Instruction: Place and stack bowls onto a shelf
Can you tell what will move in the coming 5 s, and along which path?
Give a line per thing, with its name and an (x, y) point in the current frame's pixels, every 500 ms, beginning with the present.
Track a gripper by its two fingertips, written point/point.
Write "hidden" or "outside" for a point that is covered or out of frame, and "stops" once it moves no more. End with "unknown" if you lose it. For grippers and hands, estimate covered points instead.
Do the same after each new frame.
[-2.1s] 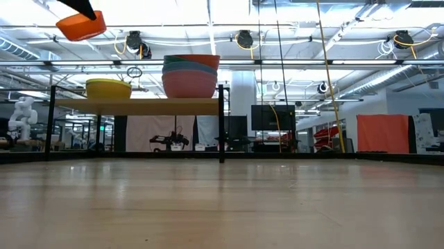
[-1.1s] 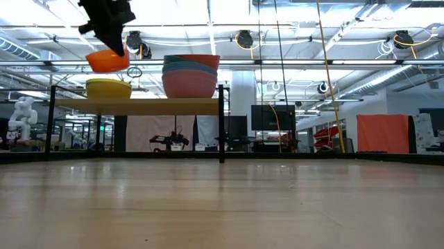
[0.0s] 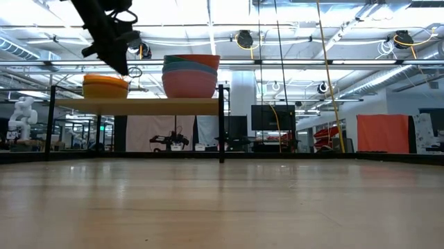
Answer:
robot's left gripper: (125, 76)/(128, 76) (149, 48)/(151, 46) (183, 26)/(185, 23) (193, 40)/(195, 38) (193, 39)/(195, 37) (180, 46)/(181, 44) (181, 48)/(182, 46) outside outside outside outside
robot's right gripper: outside outside outside (212, 38)/(217, 38) (208, 61)/(213, 61) (214, 23)/(218, 24) (218, 6)/(222, 8) outside outside outside outside

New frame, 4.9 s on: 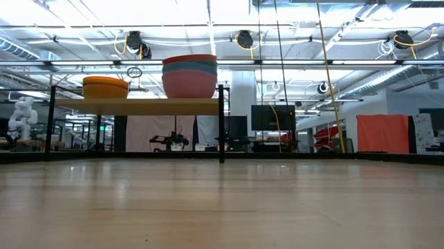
robot's left gripper: outside outside outside outside outside outside (100, 24)/(100, 23) (111, 50)/(110, 49) (108, 59)/(106, 58) stops
robot's right gripper: outside outside (372, 14)/(372, 14) (353, 29)/(353, 29) (344, 42)/(344, 42) (341, 52)/(341, 52) (338, 58)/(338, 58) stops

